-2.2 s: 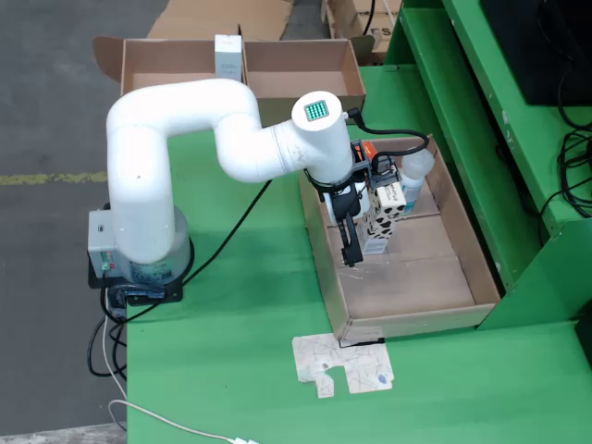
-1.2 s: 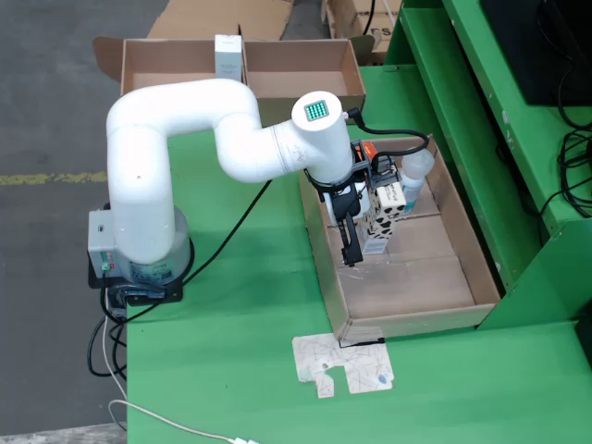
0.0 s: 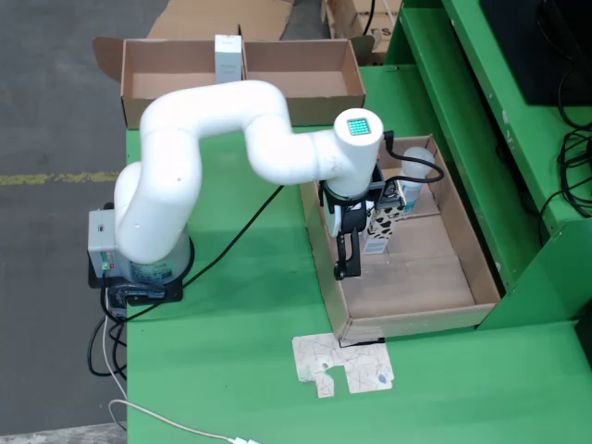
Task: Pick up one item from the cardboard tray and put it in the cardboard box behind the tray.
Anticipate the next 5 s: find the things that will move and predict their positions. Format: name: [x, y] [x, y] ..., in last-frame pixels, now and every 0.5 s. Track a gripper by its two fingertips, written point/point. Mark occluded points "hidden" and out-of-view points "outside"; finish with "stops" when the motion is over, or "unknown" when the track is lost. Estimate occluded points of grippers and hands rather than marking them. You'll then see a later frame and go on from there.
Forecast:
black two-finger gripper: [340, 277]/[340, 229] [344, 275]/[347, 228] [360, 264]/[361, 218] [377, 258]/[373, 212] [409, 227]/[393, 184] [414, 215]/[395, 173] [412, 212]/[394, 171] [406, 209]/[389, 167] [396, 206]/[382, 164] [388, 208]/[376, 166] [391, 217]/[380, 174]

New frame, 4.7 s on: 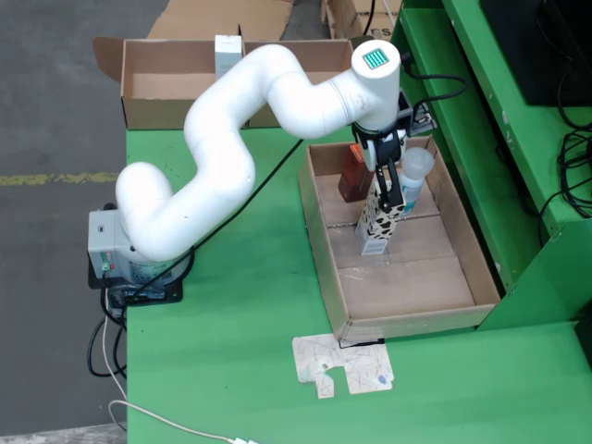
black two-finger gripper: [386, 210]/[375, 167] [395, 220]/[382, 177] [403, 222]/[389, 179] [412, 222]/[395, 179] [413, 222]/[396, 179] [412, 222]/[396, 179] [410, 222]/[394, 180] [406, 224]/[392, 181] [403, 225]/[389, 183] stops

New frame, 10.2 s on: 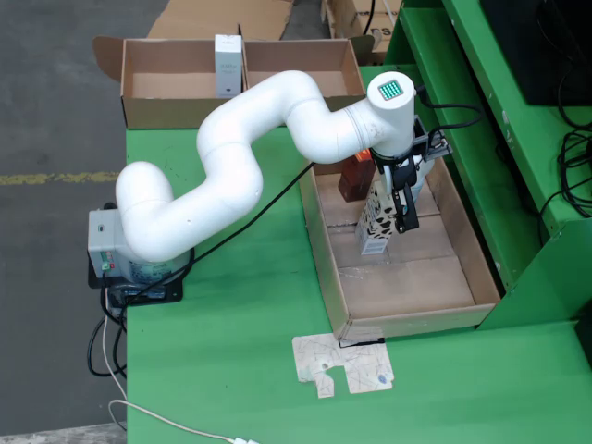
cow-print carton: [380, 217] [380, 217] [380, 217] [380, 217] [380, 217] [380, 217] [380, 217] [380, 217] [380, 217] [380, 217] [392, 217]
black two-finger gripper: [401, 231]/[388, 189] [401, 231]/[388, 189] [401, 231]/[388, 189] [401, 231]/[388, 189] [399, 227]/[388, 192] [395, 220]/[388, 197] [394, 217]/[388, 199] [394, 217]/[388, 199] [394, 217]/[388, 199] [394, 217]/[388, 199] [405, 216]/[398, 197]

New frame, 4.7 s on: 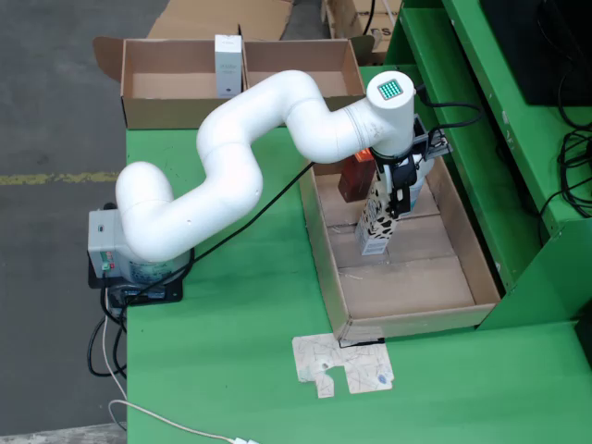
cow-print carton: [380, 217] [401, 216] [413, 210] [418, 202] [423, 195] [425, 187] [429, 179] [447, 166] [458, 157] [464, 151] [469, 144]
black two-finger gripper: [394, 217]/[388, 199] [413, 215]/[404, 196] [423, 208]/[413, 190] [426, 200]/[416, 182] [429, 192]/[419, 175] [430, 184]/[420, 168] [433, 175]/[422, 159] [449, 162]/[436, 147] [459, 152]/[445, 138] [463, 145]/[449, 132] [467, 139]/[453, 126]

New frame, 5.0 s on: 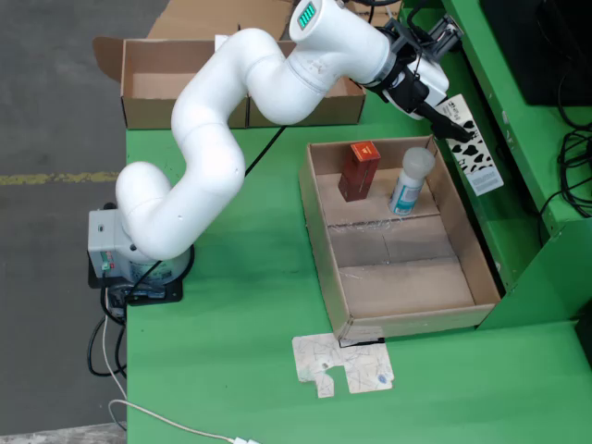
cow-print carton: [469, 144] [469, 144] [469, 144] [465, 136] [455, 114] [418, 88] [391, 82] [379, 72] [363, 62] [344, 52] [339, 49]
black two-finger gripper: [467, 139]/[453, 126] [467, 139]/[453, 126] [467, 139]/[453, 126] [463, 131]/[449, 118] [453, 110]/[439, 98] [419, 90]/[409, 73] [393, 82]/[384, 65] [382, 71]/[373, 55] [367, 59]/[357, 44] [352, 48]/[339, 34] [348, 44]/[335, 31]

